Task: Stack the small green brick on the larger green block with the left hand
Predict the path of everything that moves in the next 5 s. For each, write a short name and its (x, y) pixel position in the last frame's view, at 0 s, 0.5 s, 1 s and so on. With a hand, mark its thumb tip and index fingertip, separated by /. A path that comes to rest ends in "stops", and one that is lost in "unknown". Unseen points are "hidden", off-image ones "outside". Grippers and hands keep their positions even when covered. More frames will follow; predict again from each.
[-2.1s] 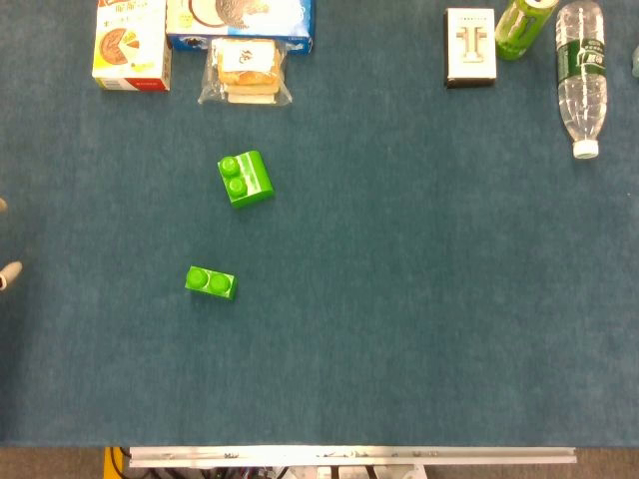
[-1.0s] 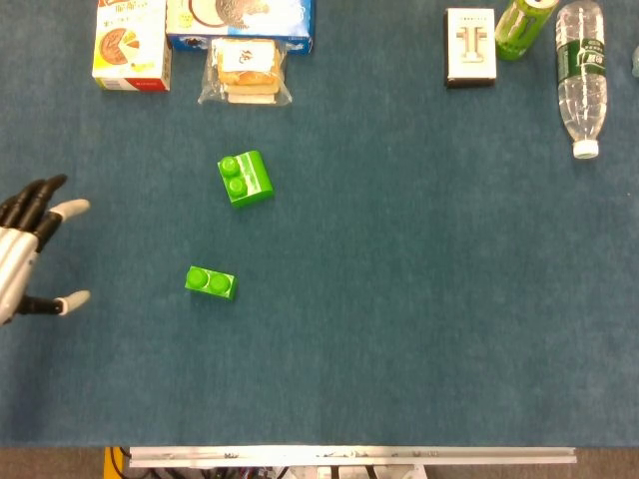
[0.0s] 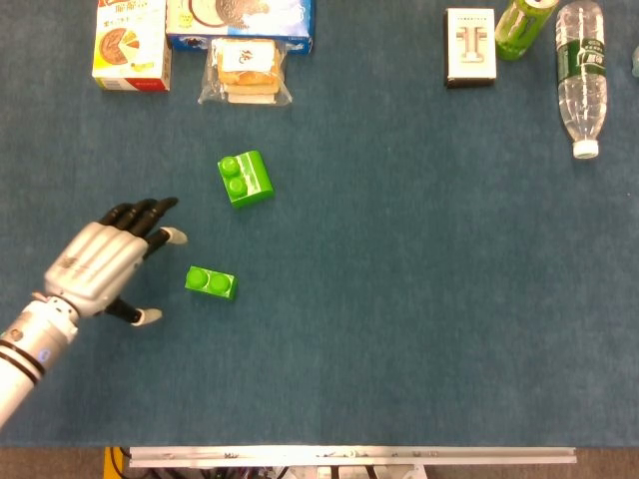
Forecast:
small green brick: (211, 282) (211, 282) (211, 282) (211, 282) (210, 283) (209, 284) (198, 277) (185, 260) (191, 238) (199, 222) (228, 226)
five-fingered robot hand: (160, 313)/(185, 241) (179, 313)/(203, 250) (189, 307)/(209, 255) (196, 300)/(209, 257) (200, 300)/(206, 267) (201, 298)/(201, 271) (191, 293)/(189, 265) (178, 277)/(174, 247) (185, 256)/(179, 225) (193, 239)/(188, 210) (221, 242)/(217, 213)

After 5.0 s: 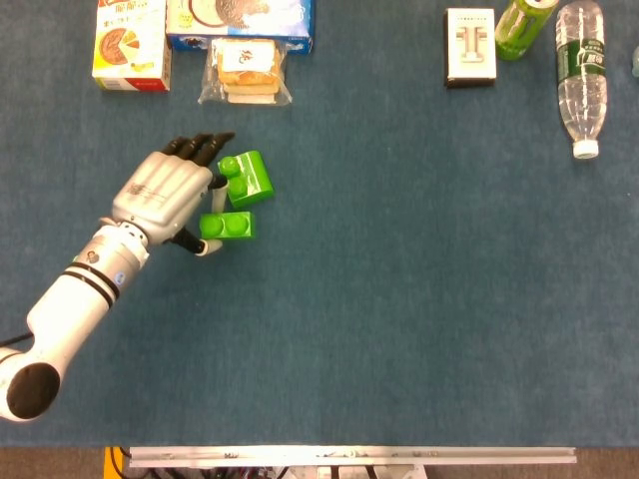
small green brick: (228, 226) (236, 221) (254, 211) (267, 204) (277, 200) (275, 198) (263, 197) (253, 200) (268, 202) (278, 196) (265, 193)
five-fingered robot hand: (221, 242)/(217, 213) (228, 237)/(226, 207) (248, 228)/(244, 198) (261, 221)/(256, 191) (271, 217)/(265, 187) (270, 213)/(264, 185) (258, 213)/(252, 184) (249, 216)/(242, 187) (263, 218)/(256, 189) (273, 211)/(267, 183) (260, 209)/(253, 180)

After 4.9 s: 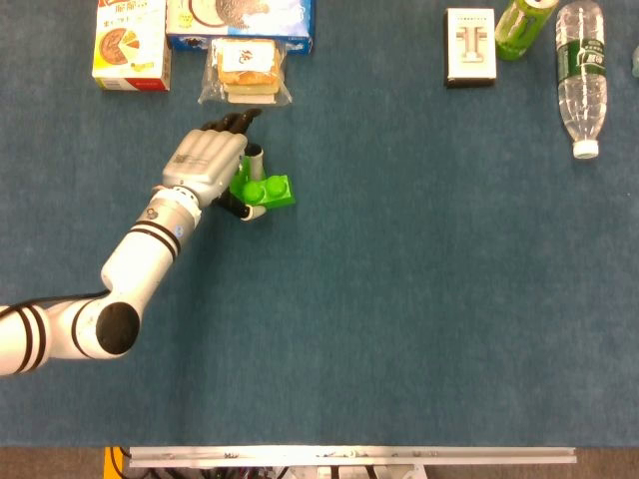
small green brick: (269, 193) (249, 193) (228, 191) (229, 193) (245, 192) (221, 187) (199, 178) (213, 178) (197, 164) (196, 163) (204, 158)
large curved green block: (244, 179) (237, 178) (232, 178) (229, 177) (229, 177) (227, 177) (217, 177) stops
five-fingered robot hand: (265, 209)/(258, 180) (244, 209)/(236, 180) (226, 209)/(216, 179) (226, 211)/(217, 181) (241, 209)/(231, 180) (219, 204)/(209, 175) (198, 197)/(186, 168) (210, 196)/(201, 166) (195, 184)/(182, 155) (193, 183)/(180, 154) (204, 176)/(188, 148)

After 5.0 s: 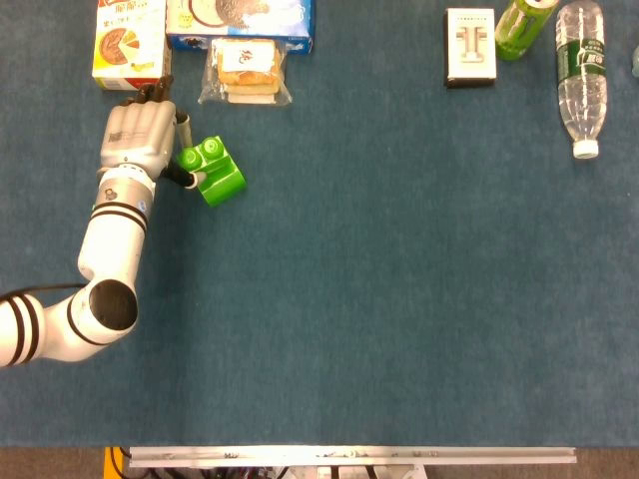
small green brick: (204, 158) (199, 160) (203, 160) (203, 161) (203, 161) (203, 161) (207, 163) (208, 165) (211, 171) stops
large curved green block: (217, 177) (217, 178) (218, 180) (220, 182) (221, 185) (221, 185) (221, 185) (222, 186) (225, 190) stops
five-fingered robot hand: (204, 176)/(188, 148) (199, 178)/(184, 151) (205, 179)/(189, 152) (205, 182)/(191, 153) (206, 182)/(195, 150) (210, 182)/(197, 149) (212, 180)/(198, 152) (213, 183)/(200, 155) (214, 189)/(203, 158) (218, 193)/(214, 143) (200, 188)/(198, 101)

